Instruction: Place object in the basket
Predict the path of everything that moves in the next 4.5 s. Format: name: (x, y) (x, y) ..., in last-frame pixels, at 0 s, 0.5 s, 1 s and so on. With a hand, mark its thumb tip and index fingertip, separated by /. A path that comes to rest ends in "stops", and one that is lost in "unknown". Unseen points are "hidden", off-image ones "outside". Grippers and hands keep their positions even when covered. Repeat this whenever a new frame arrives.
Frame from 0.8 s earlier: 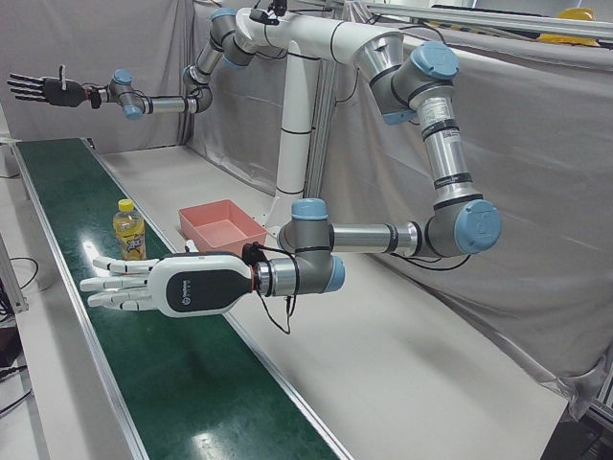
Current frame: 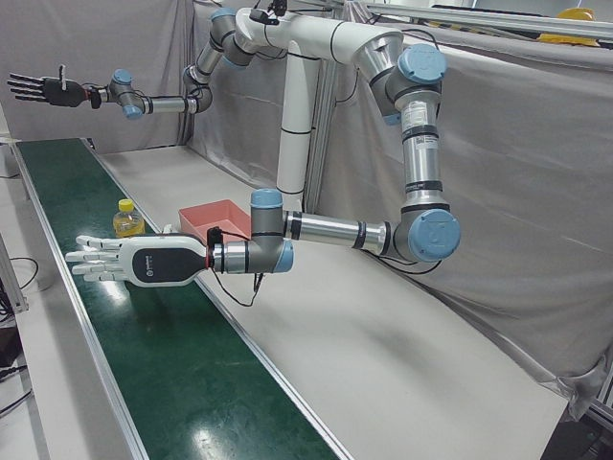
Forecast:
yellow-capped drink bottle: (130, 242) (130, 242) (130, 242) (132, 241) (134, 239) (151, 228) (174, 214) (196, 199) (210, 201) (223, 207)
right robot hand: (170, 225)/(77, 240) (168, 222)/(83, 237) (166, 219)/(90, 234) (158, 216)/(95, 228) (149, 213)/(100, 222) (161, 204)/(120, 211) (180, 192)/(146, 199) (199, 180)/(172, 186) (215, 183)/(187, 190) (230, 189)/(200, 198)

